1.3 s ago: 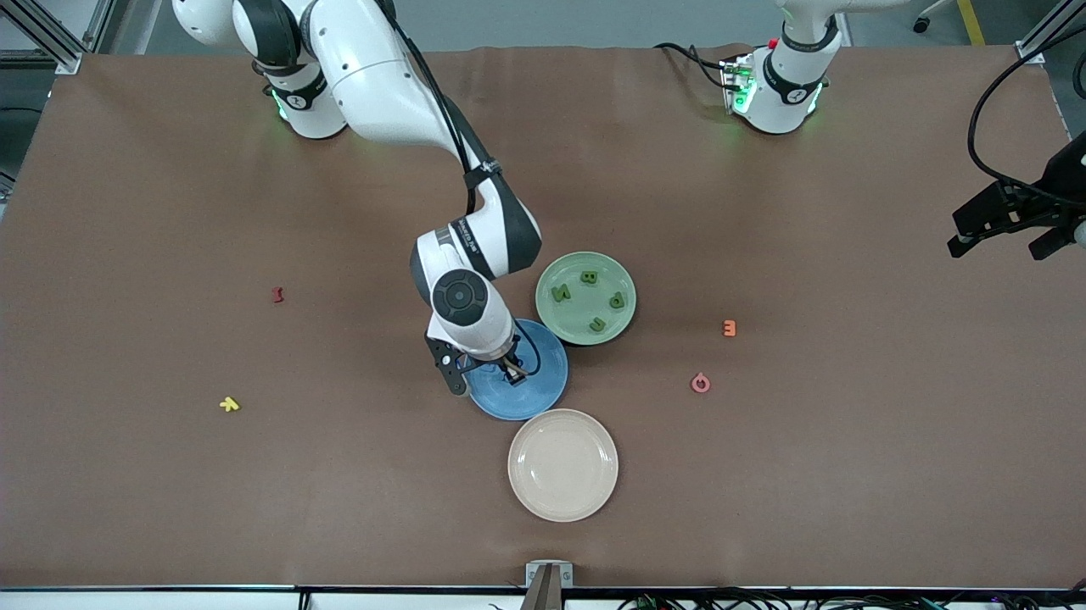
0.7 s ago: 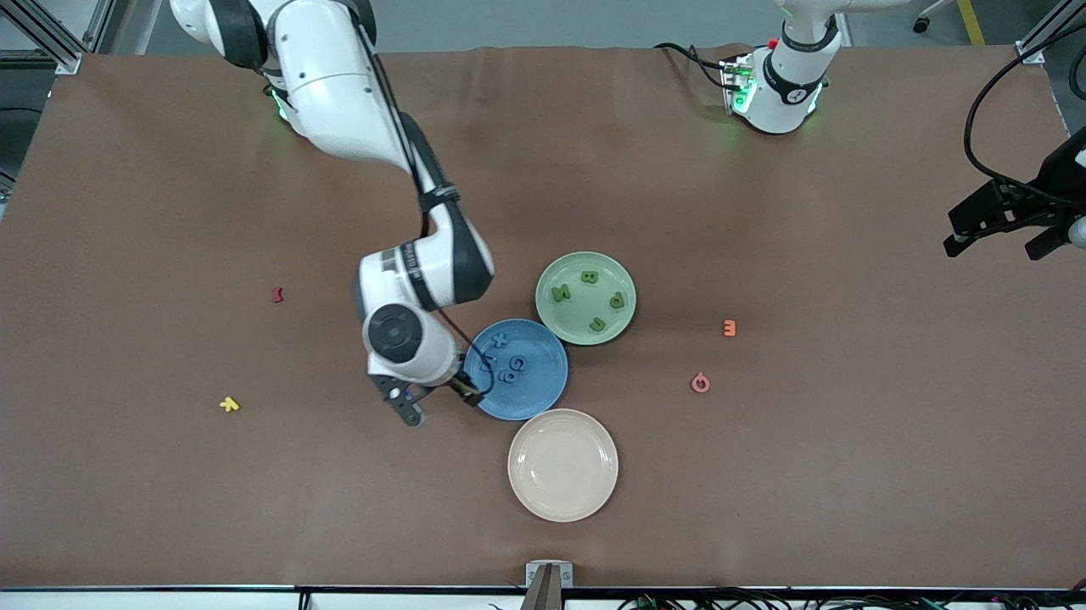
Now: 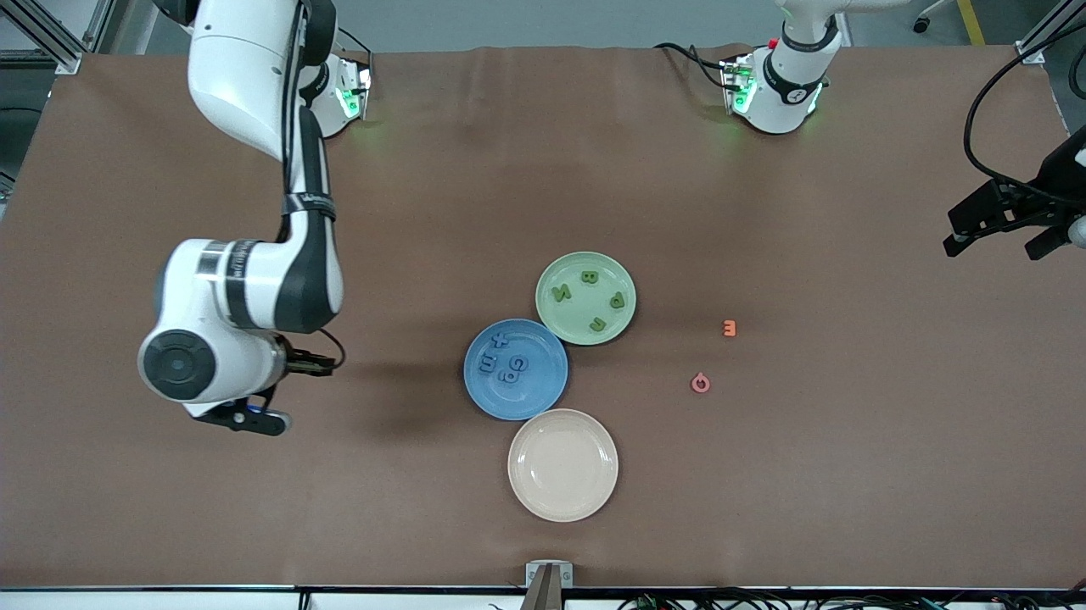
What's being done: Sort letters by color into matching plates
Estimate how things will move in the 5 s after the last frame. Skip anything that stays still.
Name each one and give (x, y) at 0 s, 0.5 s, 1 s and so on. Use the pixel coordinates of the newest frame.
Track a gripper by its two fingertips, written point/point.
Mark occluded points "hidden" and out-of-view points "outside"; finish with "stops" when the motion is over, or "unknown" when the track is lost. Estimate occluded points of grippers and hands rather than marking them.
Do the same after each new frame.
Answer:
robot's right gripper: (265, 349)/(319, 361) (174, 339)/(235, 340) (130, 340)/(192, 340) (126, 349)/(185, 353) (134, 348)/(193, 351) (123, 343)/(182, 347) (110, 353)/(166, 357) (138, 373)/(191, 379) (157, 374)/(217, 382) (134, 322)/(197, 330) (105, 273)/(171, 280)

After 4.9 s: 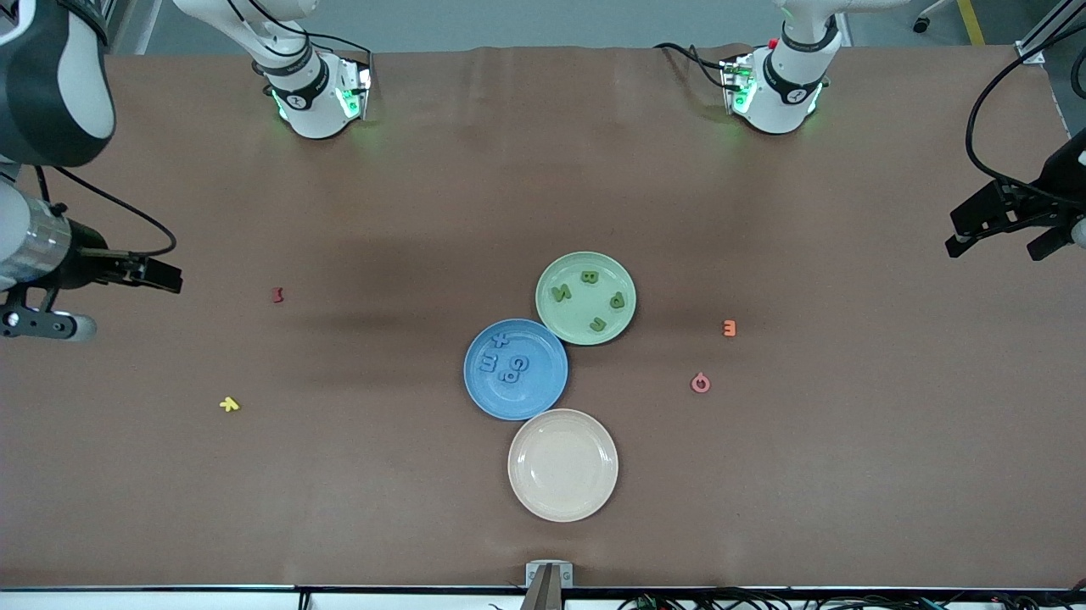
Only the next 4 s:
robot's right gripper: (111, 278)/(177, 285) (70, 239)/(139, 245) (49, 216)/(122, 219) (36, 199)/(107, 202) (39, 183)/(110, 185) (54, 183)/(123, 185) (63, 188)/(132, 188) stops

